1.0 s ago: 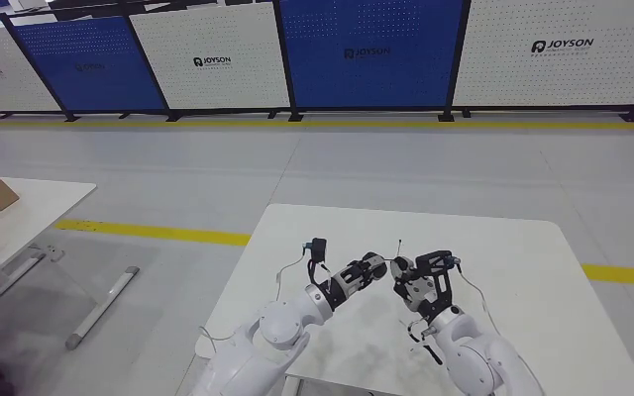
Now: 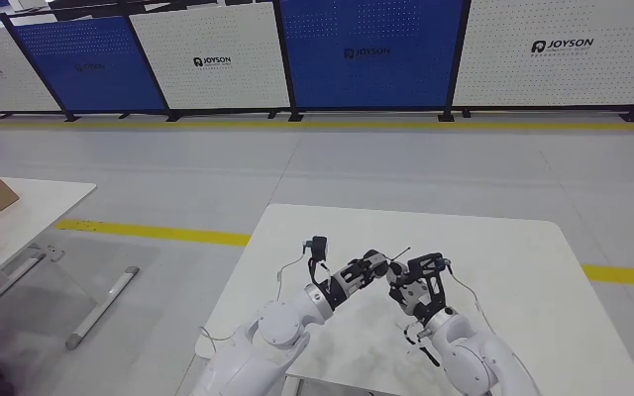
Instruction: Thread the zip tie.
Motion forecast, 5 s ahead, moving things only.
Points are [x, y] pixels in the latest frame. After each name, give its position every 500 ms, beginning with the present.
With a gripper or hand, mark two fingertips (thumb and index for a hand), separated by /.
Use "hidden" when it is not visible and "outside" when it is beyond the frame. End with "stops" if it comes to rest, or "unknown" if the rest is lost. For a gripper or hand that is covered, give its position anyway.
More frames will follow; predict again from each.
hand on the right: [387, 268]/[392, 263] [386, 270]/[391, 265] [385, 272]/[390, 266] [381, 274]/[391, 265] [377, 276]/[392, 264] [384, 271]/[392, 264] [386, 269]/[391, 264] [382, 274]/[408, 269] [381, 274]/[412, 265] [386, 269]/[402, 258] [389, 266]/[395, 259]
robot's right gripper: [383, 267]/[384, 267] [381, 270]/[382, 270] [380, 271]/[382, 270] [374, 271]/[389, 266] [371, 274]/[388, 268] [382, 268]/[382, 267] [380, 269]/[381, 269] [382, 272]/[411, 264] [382, 269]/[398, 264] [381, 265]/[393, 261] [385, 262]/[387, 261]

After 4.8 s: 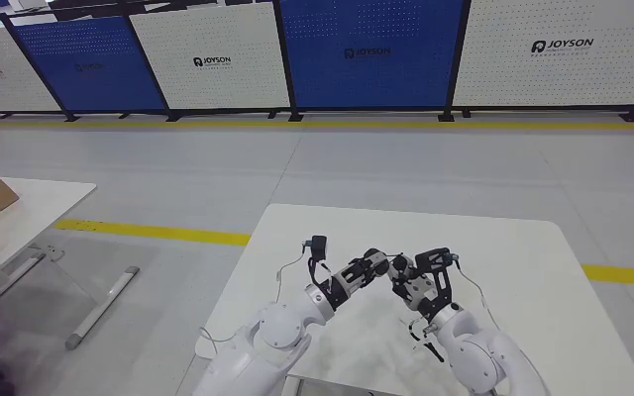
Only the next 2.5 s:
black zip tie: [392, 257] [393, 256] [391, 257] [381, 255] [371, 252] [361, 249]
hand on the left: [384, 257]/[386, 261] [385, 256]/[387, 260] [387, 254]/[389, 259] [376, 252]/[379, 257] [366, 250]/[368, 255] [355, 247]/[358, 252]
hand on the right: [389, 266]/[396, 259] [389, 264]/[394, 259] [387, 267]/[393, 260] [415, 265]/[427, 264] [442, 262]/[461, 268] [470, 259]/[494, 272]
robot's left gripper: [386, 251]/[386, 251] [387, 250]/[387, 250] [389, 248]/[389, 248] [386, 249]/[386, 249] [375, 245]/[376, 244] [356, 240]/[356, 240]
robot's right gripper: [381, 264]/[391, 260] [386, 262]/[386, 262] [383, 265]/[384, 265] [386, 265]/[387, 265] [417, 262]/[455, 262] [466, 259]/[494, 269]

